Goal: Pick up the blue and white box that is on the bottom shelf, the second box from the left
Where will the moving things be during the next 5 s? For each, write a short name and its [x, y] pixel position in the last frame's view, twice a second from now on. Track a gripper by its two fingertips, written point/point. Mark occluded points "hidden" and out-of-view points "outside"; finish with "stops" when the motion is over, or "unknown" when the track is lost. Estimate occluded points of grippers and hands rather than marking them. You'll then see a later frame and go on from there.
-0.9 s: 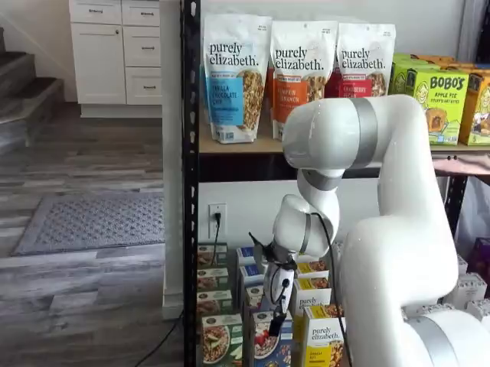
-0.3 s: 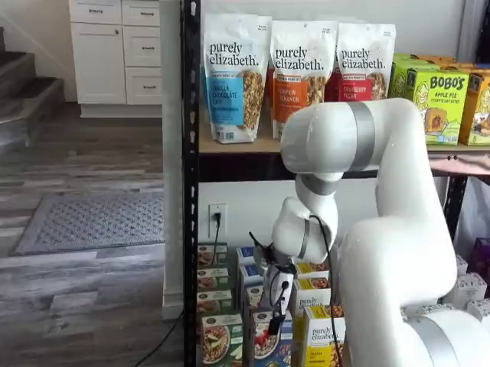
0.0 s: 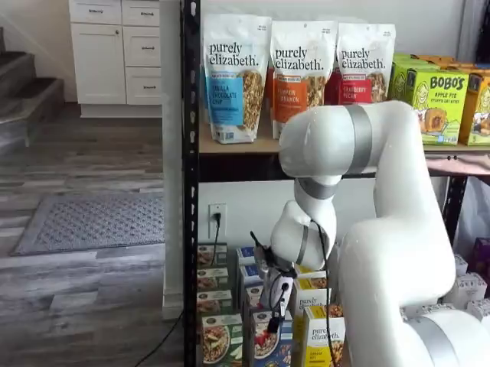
robot gripper: [272, 333]/[271, 321] [273, 333]/[272, 322] [273, 335]/[272, 323] [274, 341]/[272, 328] [275, 345]/[273, 331] [276, 347]/[273, 333] [276, 346]/[274, 335] [275, 346]/[274, 336] [275, 345]/[274, 337] stops

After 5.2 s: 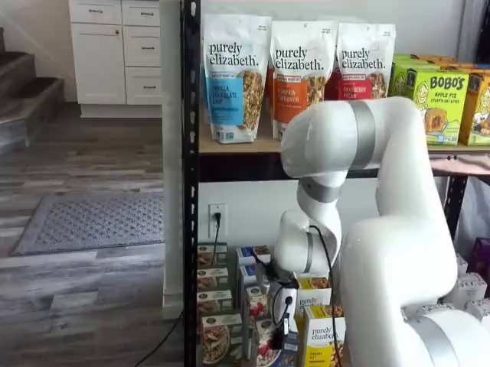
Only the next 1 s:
blue and white oatmeal box: [276, 350] [279, 356] [285, 354]
robot gripper: [276, 349]/[276, 342] [279, 356]/[279, 347] [287, 354]/[286, 346]

